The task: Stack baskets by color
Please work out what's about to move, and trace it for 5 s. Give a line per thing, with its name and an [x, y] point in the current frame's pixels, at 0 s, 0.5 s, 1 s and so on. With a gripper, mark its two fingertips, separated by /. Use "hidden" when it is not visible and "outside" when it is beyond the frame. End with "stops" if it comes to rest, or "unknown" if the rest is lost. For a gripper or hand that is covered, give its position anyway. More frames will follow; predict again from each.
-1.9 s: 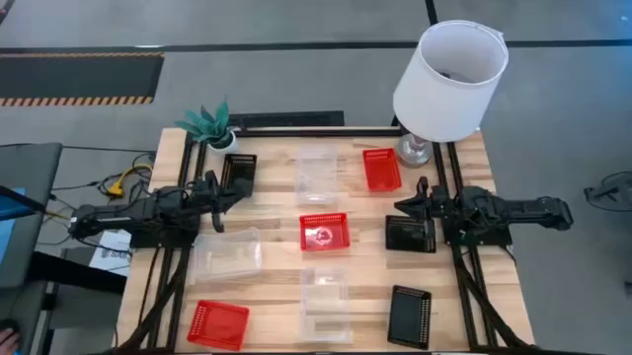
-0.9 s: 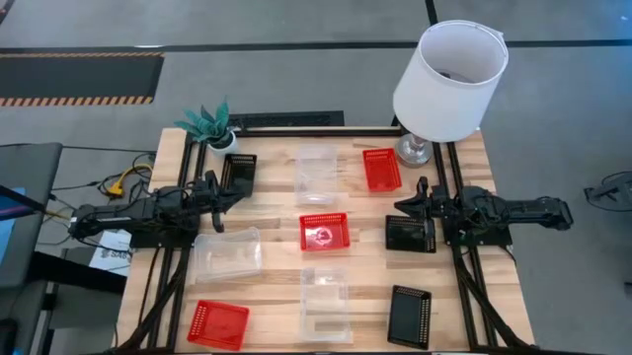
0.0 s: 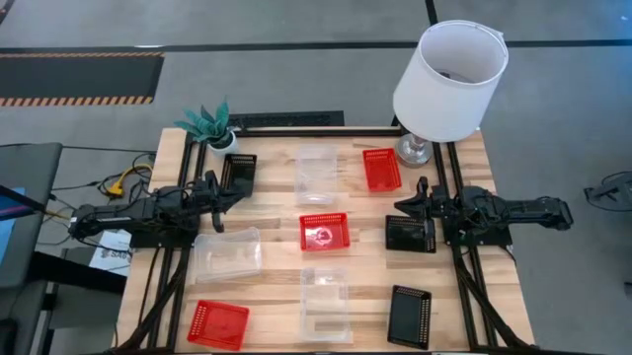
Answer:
robot's left gripper: [246, 195]/[246, 195] [246, 195]/[246, 195] [246, 195]/[246, 195] [246, 194]/[246, 194] [246, 206]/[246, 206] [242, 196]/[242, 196] [249, 183]/[250, 184] [257, 183]/[259, 198] [244, 185]/[252, 201] [231, 209]/[237, 225] [235, 222]/[236, 239]
robot's right gripper: [395, 206]/[395, 204] [395, 206]/[395, 204] [395, 206]/[395, 204] [395, 206]/[395, 204] [401, 195]/[401, 193] [406, 176]/[406, 176] [372, 165]/[371, 161] [333, 166]/[334, 162] [333, 190]/[339, 179] [343, 209]/[349, 196] [355, 212]/[360, 197]

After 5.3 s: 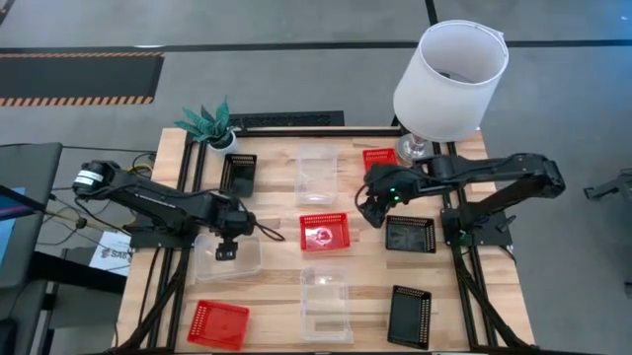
clear plastic container: [227, 253] [229, 255] [269, 220] [301, 186] [311, 170] [313, 174] [316, 176] stops
robot's left gripper: [238, 229]/[236, 246] [235, 240]/[234, 245] [281, 202]/[281, 202] [319, 143]/[319, 143] [329, 154]/[329, 154] [331, 160]/[331, 160] [329, 164]/[329, 164] [332, 166]/[331, 166] [336, 164]/[330, 167] [332, 146]/[327, 157] [308, 156]/[316, 163]
robot's right gripper: [358, 207]/[366, 195] [373, 195]/[381, 182] [412, 173]/[418, 160] [414, 157]/[423, 151] [410, 149]/[421, 145] [408, 149]/[419, 145] [407, 152]/[418, 148] [406, 157]/[416, 152] [407, 159]/[417, 152] [407, 158]/[417, 150] [403, 160]/[413, 154]

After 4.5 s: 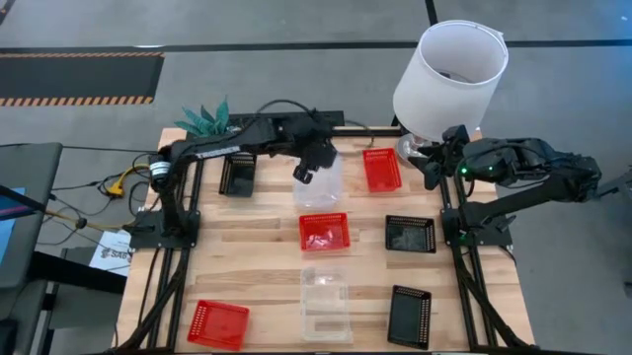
clear plastic container: [318, 177] [318, 177] [318, 177] [318, 177] [318, 177] [318, 174] [316, 166] [310, 167] [305, 172] [300, 177] [300, 177]
clear plastic container: [317, 177] [317, 177] [317, 177] [317, 177] [317, 177] [318, 177] [319, 174] [314, 174] [306, 177] [300, 178] [300, 178]
robot's left gripper: [332, 146]/[327, 157] [308, 156]/[316, 163] [314, 136]/[314, 147] [309, 140]/[309, 151] [311, 146]/[310, 149] [313, 142]/[313, 142] [301, 133]/[301, 133] [297, 138]/[297, 138] [294, 146]/[294, 146] [299, 137]/[298, 143] [305, 138]/[306, 148]
robot's right gripper: [407, 158]/[417, 150] [403, 160]/[413, 154] [397, 175]/[406, 166] [397, 177]/[406, 168] [397, 177]/[406, 168] [397, 177]/[406, 168] [398, 175]/[407, 166] stops

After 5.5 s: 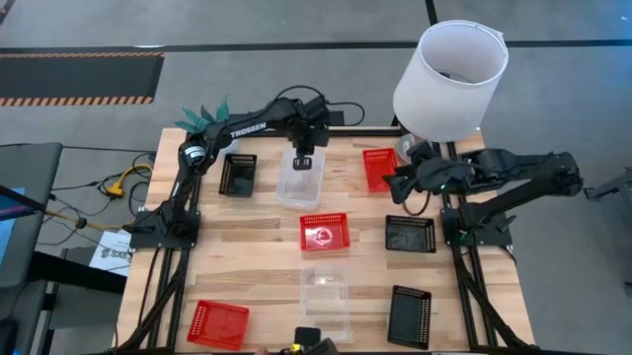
clear plastic container: [300, 177] [303, 167] stops
clear plastic container: [300, 178] [303, 170] stops
clear plastic container: [325, 305] [325, 305] [325, 305] [325, 305] [325, 305] [325, 305] [325, 305] [319, 264] [312, 214] [305, 164] [300, 151]
robot's left gripper: [311, 154]/[311, 154] [308, 140]/[308, 140] [310, 141]/[310, 141] [276, 213]/[276, 213] [303, 255]/[304, 261] [327, 261]/[327, 274] [326, 265]/[326, 278] [319, 269]/[319, 270] [322, 235]/[322, 235] [295, 133]/[295, 133] [294, 118]/[294, 118]
robot's right gripper: [381, 179]/[392, 172] [367, 193]/[380, 187] [369, 192]/[380, 182] [384, 216]/[389, 203] [377, 218]/[379, 203] [383, 222]/[385, 207] [384, 223]/[386, 208] [385, 223]/[386, 208] [384, 220]/[387, 206] [373, 216]/[377, 204] [370, 211]/[376, 202]

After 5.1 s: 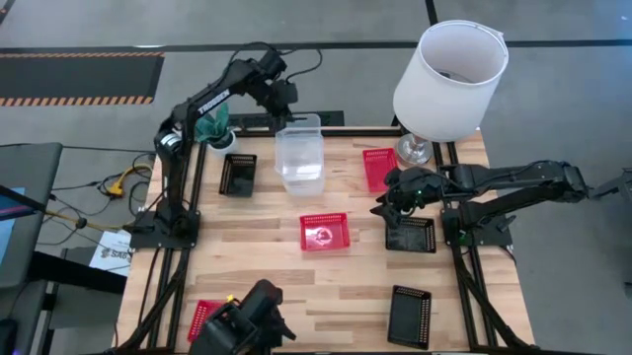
robot's left gripper: [294, 121]/[294, 121] [297, 122]/[297, 122] [298, 127]/[298, 127] [298, 128]/[298, 132] [286, 125]/[289, 134] [278, 171]/[277, 179] [278, 192]/[277, 200] [278, 195]/[278, 204] [261, 182]/[264, 189] [252, 179]/[258, 183] [242, 178]/[250, 182]
robot's right gripper: [370, 211]/[376, 201] [370, 209]/[376, 199] [370, 212]/[376, 201] [371, 217]/[377, 206] [375, 222]/[381, 211] [369, 224]/[374, 212] [341, 219]/[343, 206] [346, 225]/[350, 217] [350, 237]/[356, 229] [357, 231]/[364, 222] [383, 228]/[390, 216]

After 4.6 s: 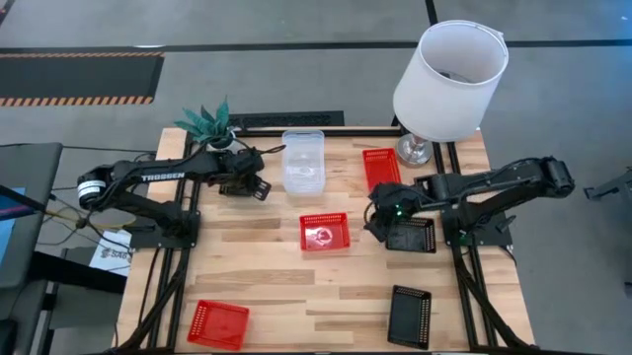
black plastic basket: [410, 317] [410, 317] [410, 317] [410, 317] [410, 317] [410, 317] [410, 317] [410, 317] [405, 317] [378, 247] [352, 208]
robot's left gripper: [252, 180]/[259, 184] [242, 178]/[249, 181] [240, 185]/[248, 188] [247, 179]/[255, 182] [249, 182]/[257, 185] [271, 170]/[276, 176] [291, 179]/[293, 187] [291, 178]/[293, 187] [296, 185]/[298, 192] [306, 175]/[308, 179] [316, 180]/[319, 186]
robot's right gripper: [363, 229]/[370, 219] [385, 228]/[390, 216] [385, 228]/[391, 216] [385, 228]/[390, 216] [384, 228]/[389, 216] [403, 272]/[407, 260] [416, 304]/[419, 289] [408, 298]/[411, 282] [404, 294]/[404, 294] [389, 226]/[389, 226] [361, 192]/[361, 192]

